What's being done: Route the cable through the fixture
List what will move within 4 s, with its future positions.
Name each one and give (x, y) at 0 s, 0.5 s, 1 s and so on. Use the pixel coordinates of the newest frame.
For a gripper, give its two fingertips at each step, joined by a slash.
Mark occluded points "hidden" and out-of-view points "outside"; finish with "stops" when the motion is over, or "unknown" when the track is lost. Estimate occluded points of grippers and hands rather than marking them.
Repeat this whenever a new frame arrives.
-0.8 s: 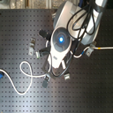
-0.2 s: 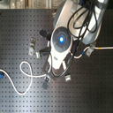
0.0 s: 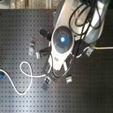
robot's right gripper: (63, 50)/(63, 49) (62, 51)/(63, 50) (66, 54)/(67, 53) (68, 54)/(69, 53) (65, 53)/(65, 51) (63, 50)/(63, 49) (61, 47)/(61, 46) (60, 47)/(61, 46) (59, 46)/(59, 46)

